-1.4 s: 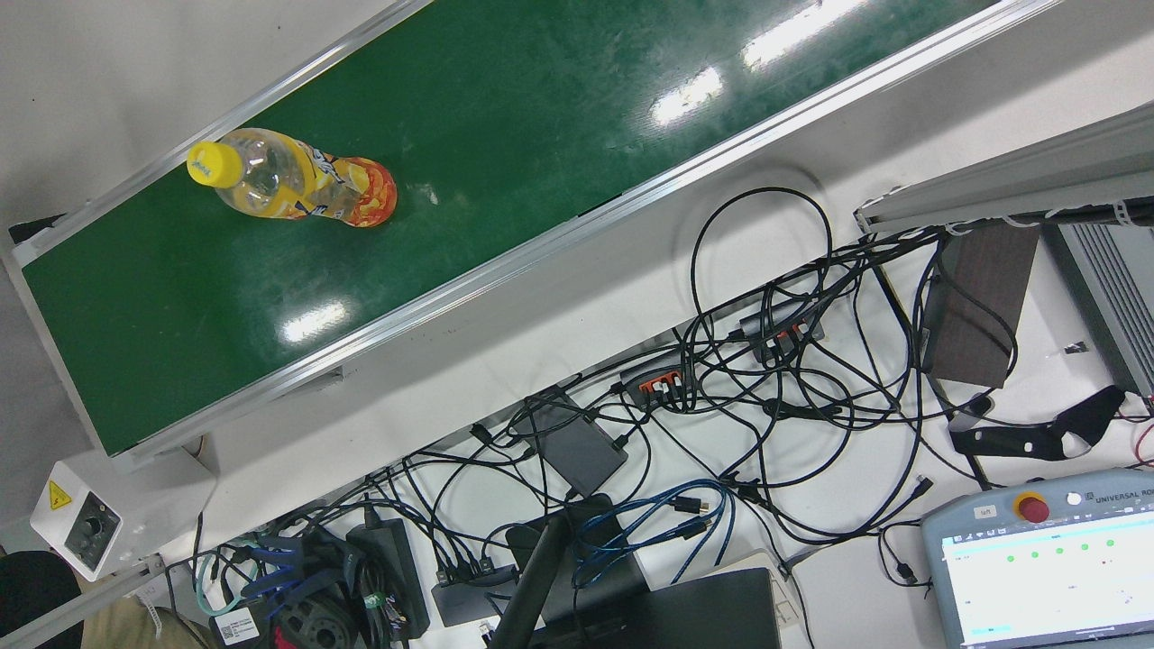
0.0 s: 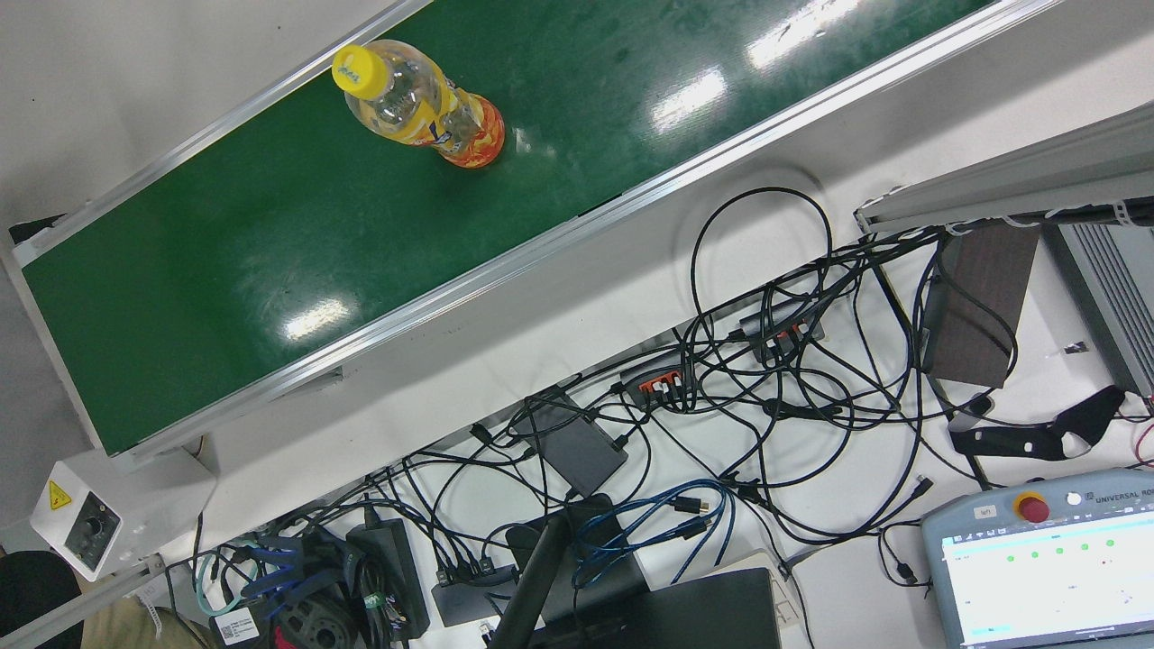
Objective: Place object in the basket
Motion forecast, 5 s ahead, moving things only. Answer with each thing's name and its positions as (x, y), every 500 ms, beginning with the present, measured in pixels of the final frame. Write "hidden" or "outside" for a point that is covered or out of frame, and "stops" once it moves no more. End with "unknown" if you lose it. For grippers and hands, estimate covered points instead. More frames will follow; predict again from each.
plastic bottle with yellow cap: (422, 108) (470, 79) (519, 50) (575, 29) (635, 12) (671, 2) hidden hidden hidden hidden hidden

